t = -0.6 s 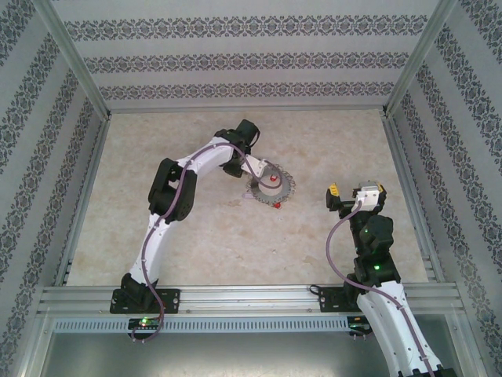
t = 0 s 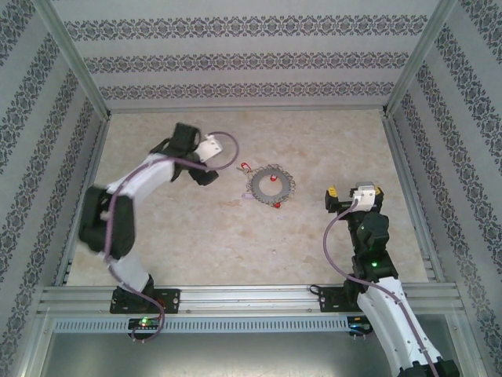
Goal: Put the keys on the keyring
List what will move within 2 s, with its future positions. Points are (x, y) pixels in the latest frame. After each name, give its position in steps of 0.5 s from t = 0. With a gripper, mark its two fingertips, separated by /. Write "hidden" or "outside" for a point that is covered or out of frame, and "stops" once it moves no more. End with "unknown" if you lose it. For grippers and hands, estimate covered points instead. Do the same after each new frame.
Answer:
robot's left gripper: (199, 152)/(214, 174) (159, 188)/(185, 197) (153, 184)/(179, 186) (152, 175)/(178, 177) (152, 175)/(178, 177)
robot's right gripper: (334, 186)/(365, 185) (325, 187)/(354, 185) (319, 182)/(346, 180) (326, 168)/(353, 169) (325, 170)/(351, 170)

